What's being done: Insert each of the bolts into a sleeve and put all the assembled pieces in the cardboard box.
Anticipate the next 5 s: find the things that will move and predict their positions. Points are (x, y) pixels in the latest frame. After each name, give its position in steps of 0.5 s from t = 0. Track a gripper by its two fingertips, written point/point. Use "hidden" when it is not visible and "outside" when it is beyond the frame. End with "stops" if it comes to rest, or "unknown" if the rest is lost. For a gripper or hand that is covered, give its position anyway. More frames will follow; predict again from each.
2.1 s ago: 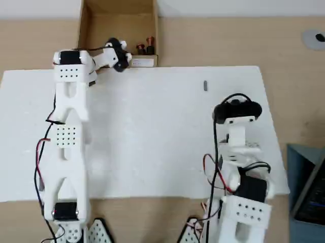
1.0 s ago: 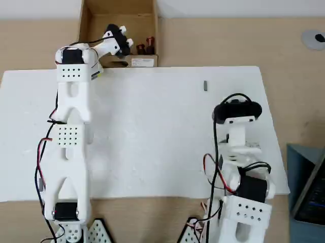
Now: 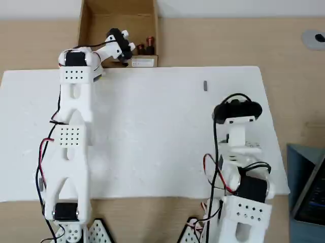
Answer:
left gripper: (84, 77)/(89, 87) (82, 79)/(87, 90) (86, 79)/(92, 90) (87, 79)/(94, 90) (83, 80)/(91, 89) (79, 80)/(89, 89) (78, 84)/(90, 89) (73, 88)/(86, 89) (72, 92)/(85, 90) (69, 93)/(83, 91) (70, 95)/(82, 92)

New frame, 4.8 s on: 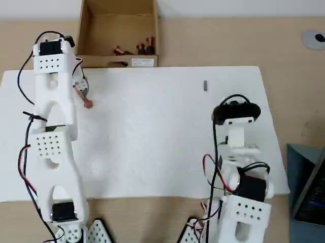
copper bolt: (82, 96) (82, 98) (82, 100) (84, 107) (85, 113) (80, 118) (71, 117) (72, 109) (66, 97) stops
left gripper: (68, 94)/(82, 91) (73, 96)/(83, 94) (77, 98)/(84, 96) (79, 106)/(85, 103) (81, 114)/(85, 109) (76, 120)/(78, 114) (64, 121)/(65, 110) (58, 114)/(62, 101) (49, 100)/(63, 93) (53, 96)/(67, 98) (56, 93)/(69, 100)

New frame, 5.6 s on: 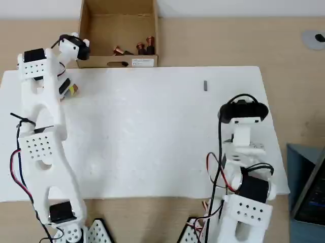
copper bolt: (67, 95) (64, 99) (63, 101) hidden (90, 114) (90, 121) (90, 127) (95, 127) (115, 130) (128, 133) (136, 140)
black sleeve: hidden hidden hidden hidden hidden hidden (178, 138) (160, 149) (148, 155) stops
left gripper: (58, 91)/(70, 98) (61, 93)/(69, 99) (64, 90)/(71, 94) (77, 90)/(84, 94) (90, 106)/(97, 108) (88, 114)/(95, 114) (85, 122)/(94, 120) (90, 123)/(98, 121) (109, 125)/(117, 123) (123, 128)/(131, 126) (130, 136)/(139, 135)
right gripper: (236, 126)/(245, 126) (236, 126)/(245, 126) (238, 122)/(247, 122) (243, 116)/(253, 116) (235, 118)/(245, 117) (209, 128)/(219, 125) (184, 137)/(193, 132) (156, 152)/(164, 146) (145, 159)/(152, 152) stops

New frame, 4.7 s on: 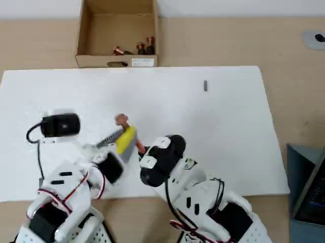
copper bolt: (129, 134) (140, 145) (143, 149) (146, 155) (154, 153) (179, 132) (185, 117) hidden hidden hidden hidden
left gripper: (125, 128)/(134, 126) (134, 141)/(143, 140) (132, 142)/(150, 143) (128, 141)/(148, 143) (95, 130)/(99, 131) (70, 139)/(74, 138) (74, 145)/(78, 144) (76, 150)/(80, 149) stops
right gripper: (145, 159)/(152, 151) (145, 159)/(152, 151) (145, 159)/(152, 151) (145, 159)/(152, 152) (150, 155)/(158, 148) (175, 136)/(184, 130) (178, 111)/(188, 106) (162, 62)/(172, 58) (144, 41)/(153, 37) (134, 41)/(143, 37) (130, 44)/(138, 40)

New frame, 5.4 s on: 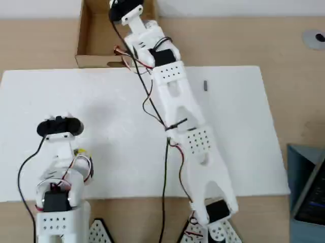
right gripper: (128, 47)/(136, 42) (127, 47)/(138, 40) (129, 44)/(143, 36) (142, 42)/(155, 33) (170, 54)/(184, 46) (199, 65)/(214, 59) (215, 84)/(229, 80) (211, 114)/(223, 111) (207, 135)/(216, 133) (204, 143)/(211, 141) (203, 146)/(209, 144)

